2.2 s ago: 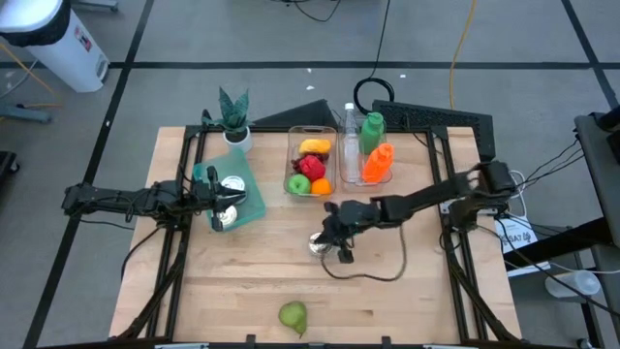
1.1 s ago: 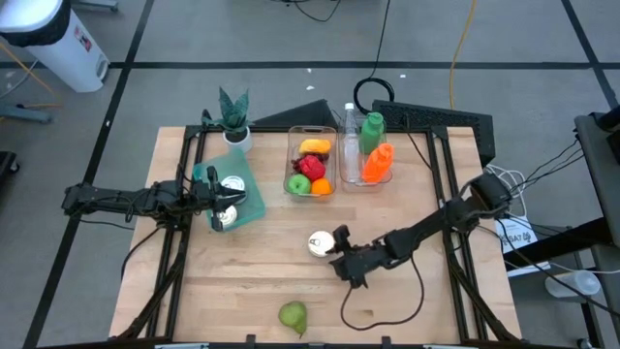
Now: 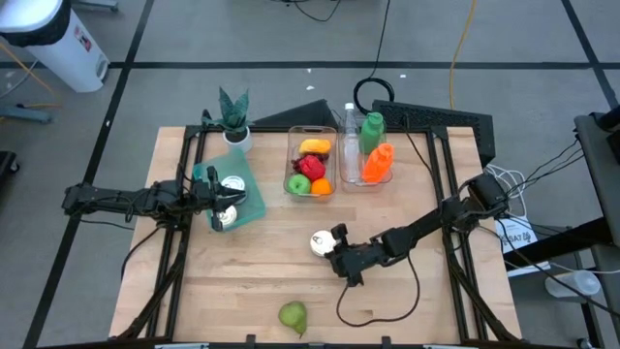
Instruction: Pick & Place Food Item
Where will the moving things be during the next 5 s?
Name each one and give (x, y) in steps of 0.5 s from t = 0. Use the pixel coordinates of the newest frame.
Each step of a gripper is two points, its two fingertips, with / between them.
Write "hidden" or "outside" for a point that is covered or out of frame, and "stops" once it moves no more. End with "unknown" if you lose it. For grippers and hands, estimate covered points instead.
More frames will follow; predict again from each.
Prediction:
purple and blue labelled can: (324, 244) (323, 242) (322, 238) (321, 231) (317, 230) (315, 230) (299, 220) (272, 203) (245, 187) (249, 220) (248, 227)
robot's left gripper: (246, 192)/(246, 195) (252, 205)/(252, 208) (270, 221)/(267, 238) (302, 224)/(299, 248) (312, 215)/(310, 237) (315, 216)/(313, 237) (314, 221)/(313, 233) (296, 209)/(298, 219) (240, 181)/(248, 190) (238, 195)/(245, 206) (251, 224)/(248, 237)
robot's right gripper: (326, 256)/(326, 256) (324, 253)/(324, 253) (323, 248)/(323, 248) (323, 236)/(323, 236) (319, 233)/(319, 233) (318, 235)/(318, 235) (318, 234)/(318, 234) (321, 238)/(320, 234) (339, 240)/(338, 237) (350, 236)/(350, 232) (350, 235)/(350, 231)

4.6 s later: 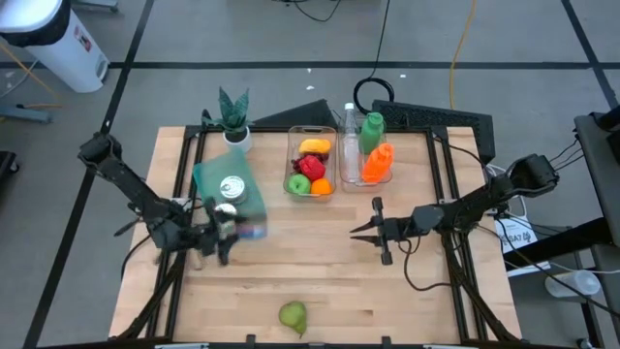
purple and blue labelled can: (252, 229) (247, 227) (238, 212) (234, 211) (229, 209) (225, 207) (228, 212) stops
robot's left gripper: (248, 215)/(251, 228) (248, 221)/(245, 234) (237, 209)/(239, 221) (228, 199)/(233, 210) (211, 202)/(217, 212) (212, 198)/(217, 208) (221, 201)/(231, 222) (230, 205)/(237, 225) (228, 218)/(230, 221) (220, 212)/(222, 215) (246, 220)/(247, 224)

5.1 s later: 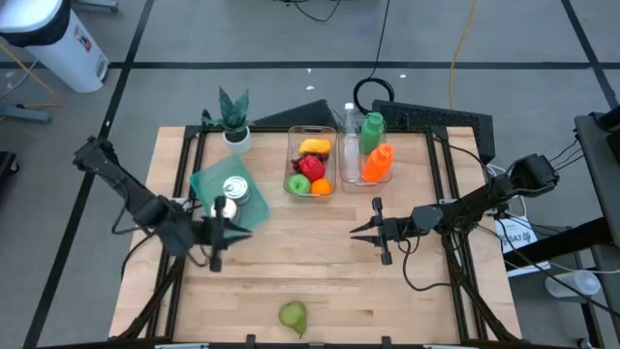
robot's left gripper: (253, 231)/(253, 234) (246, 194)/(246, 199) (254, 191)/(254, 194) (237, 196)/(236, 199) (240, 210)/(239, 213) (249, 256)/(247, 259) (260, 253)/(259, 257) (246, 202)/(247, 206) (251, 223)/(250, 227) (265, 277)/(263, 280) (277, 328)/(274, 331)
robot's right gripper: (350, 236)/(350, 233) (350, 236)/(350, 233) (350, 236)/(350, 233) (350, 236)/(349, 233) (350, 236)/(349, 232) (349, 233)/(349, 229) (349, 234)/(349, 230) (326, 261)/(326, 260) (302, 291)/(302, 291) (308, 271)/(308, 271) (325, 254)/(325, 254)

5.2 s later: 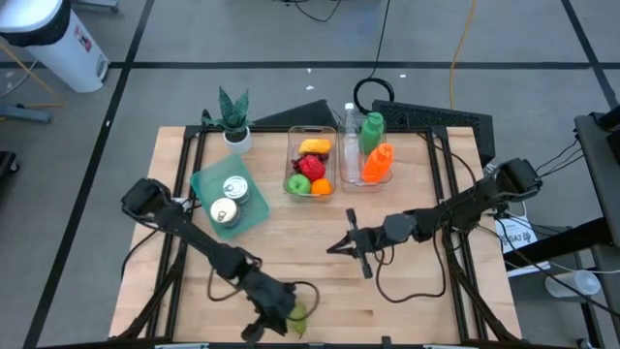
green pear: (294, 316) (309, 308) (325, 300) (337, 294) (338, 294) (338, 295) (333, 308) (313, 278) (301, 260) (294, 250) (294, 250)
robot's left gripper: (286, 333)/(283, 337) (292, 333)/(290, 336) (302, 307)/(302, 310) (322, 273)/(322, 276) (303, 277)/(302, 281) (295, 251)/(294, 255) (269, 203)/(269, 207) (269, 209)/(269, 213) (273, 229)/(272, 233) (283, 236)/(282, 240) (279, 249)/(278, 252)
robot's right gripper: (327, 251)/(327, 251) (329, 251)/(329, 251) (330, 254)/(330, 253) (336, 265)/(336, 264) (354, 292)/(354, 292) (353, 314)/(352, 313) (345, 335)/(345, 334) (322, 294)/(322, 294) (308, 253)/(308, 252) (305, 240)/(305, 240) (314, 258)/(314, 258)

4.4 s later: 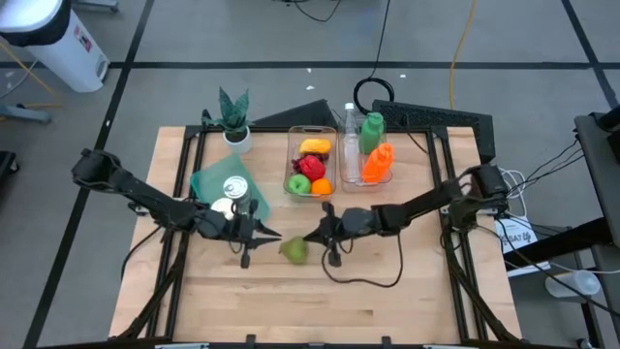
green pear: (294, 250) (294, 250) (294, 250) (295, 250) (297, 248) (300, 243) (303, 238) (303, 238) (303, 238) (305, 239) (308, 240)
robot's left gripper: (282, 236)/(281, 240) (280, 245)/(279, 249) (283, 242)/(283, 245) (286, 236)/(284, 255) (293, 236)/(290, 260) (295, 226)/(295, 248) (290, 229)/(291, 244) (291, 227)/(291, 232) (294, 224)/(294, 227) (292, 234)/(292, 237) (297, 226)/(297, 229)
robot's right gripper: (304, 241)/(304, 240) (313, 262)/(313, 261) (316, 253)/(316, 249) stops

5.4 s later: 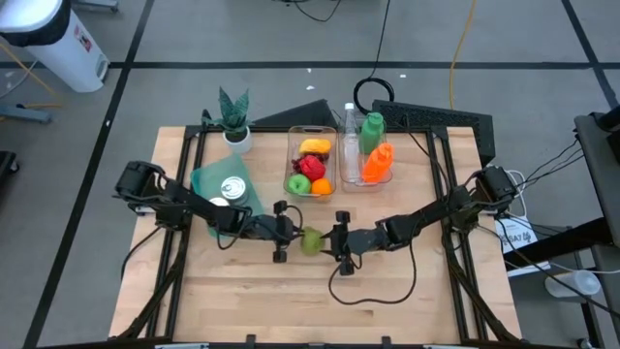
robot's left gripper: (305, 232)/(305, 235) (303, 237)/(303, 241) (305, 255)/(304, 259) (303, 244)/(303, 247) (300, 230)/(301, 233) (302, 234)/(302, 237) (301, 245)/(301, 248) (303, 249)/(302, 252) (303, 245)/(303, 248) stops
robot's right gripper: (320, 249)/(320, 238) (325, 230)/(326, 225) (326, 229)/(326, 229) (321, 238)/(321, 238) (319, 251)/(319, 251) (319, 250)/(319, 250) (320, 244)/(320, 244) (320, 243)/(320, 243) (320, 245)/(320, 238) (338, 265)/(336, 255) (335, 267)/(334, 254)

